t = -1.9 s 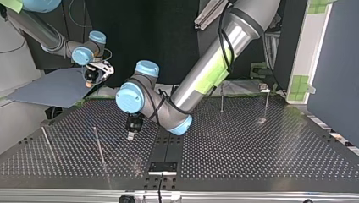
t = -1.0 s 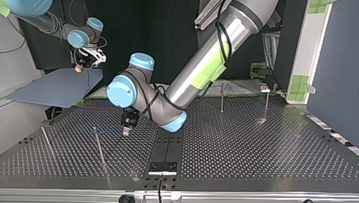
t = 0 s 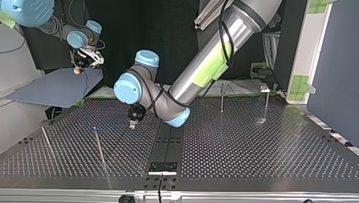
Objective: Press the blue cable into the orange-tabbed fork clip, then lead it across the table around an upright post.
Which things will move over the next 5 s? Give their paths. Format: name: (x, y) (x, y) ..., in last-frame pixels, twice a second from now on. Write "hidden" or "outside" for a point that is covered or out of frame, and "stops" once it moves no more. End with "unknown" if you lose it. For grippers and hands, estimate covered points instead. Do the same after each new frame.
blue cable: (85, 118) (88, 119) (93, 110) (95, 111) (96, 111) (97, 113) (99, 115) (100, 116) (98, 115) (95, 114) (93, 114)
robot's left gripper: (135, 123) (140, 126) (144, 126) (146, 128) (148, 129) (148, 129) (145, 128) (146, 126) (137, 129) (118, 133) (111, 133)
robot's right gripper: (79, 70) (82, 67) (86, 57) (85, 56) (84, 62) (85, 67) (86, 73) (89, 76) stops

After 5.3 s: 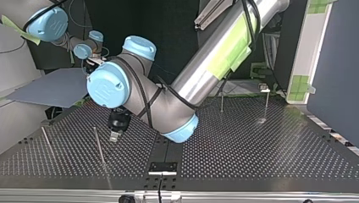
robot's left gripper: (116, 135) (122, 133) (137, 132) (123, 133) (101, 129) (104, 127) (118, 126) (121, 125) (122, 125) (128, 122) (130, 117)

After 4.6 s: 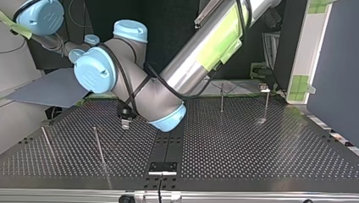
blue cable: (97, 113) (98, 113) (99, 114) (98, 117) (96, 119) (94, 120) (94, 123) (91, 127) (91, 130) stops
robot's left gripper: (128, 123) (131, 114) (133, 113) (134, 114) (135, 116) (137, 117) (137, 118) (137, 118) (134, 119) (130, 121) (129, 125)
robot's right gripper: (92, 83) (91, 84) (86, 92) (79, 104) (64, 117) (61, 120) (59, 124) (52, 131) (52, 133) (53, 135) (63, 132)

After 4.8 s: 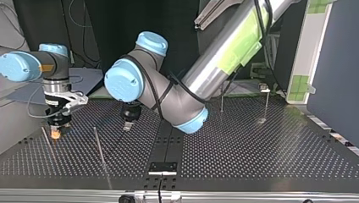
blue cable: (94, 131) (92, 130) (91, 129) (88, 128) (87, 127) (88, 127) (88, 127) (88, 129) (88, 131) (90, 131) (92, 130)
robot's left gripper: (128, 124) (129, 126) (120, 134) (108, 127) (108, 114) (114, 117) (110, 120) (105, 124) (105, 125) (107, 130) (109, 133)
robot's right gripper: (60, 132) (64, 132) (64, 132) (64, 132) (64, 132) (64, 132) (65, 132) (66, 132) (68, 135) (72, 134) (74, 132)

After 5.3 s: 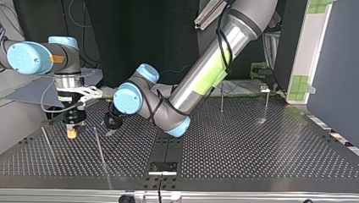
blue cable: (92, 129) (92, 127) (93, 126) (94, 127) (95, 127) (94, 129) (93, 134) (93, 139) (94, 140) stops
robot's left gripper: (107, 131) (107, 130) (113, 127) (114, 131) (120, 128) (122, 133) (125, 135) (124, 148) (123, 154) (130, 148) (130, 147)
robot's right gripper: (76, 131) (77, 131) (75, 131) (75, 132) (67, 133) (63, 135) (59, 138) (57, 138) (58, 135) (65, 129) (75, 121)

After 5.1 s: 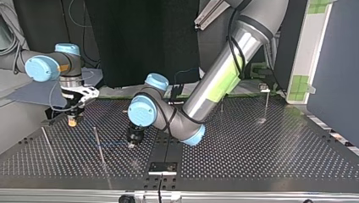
blue cable: (96, 142) (96, 141) (96, 142) (97, 143) (98, 144) (97, 143) (97, 143) (95, 141) (96, 137) (97, 135) (98, 133)
robot's left gripper: (131, 146) (137, 143) (138, 142) (143, 143) (146, 142) (148, 140) (149, 142) (148, 142) (147, 141) (148, 139) (147, 136)
robot's right gripper: (76, 121) (80, 114) (77, 109) (80, 102) (84, 97) (89, 90) (91, 83) (90, 79) stops

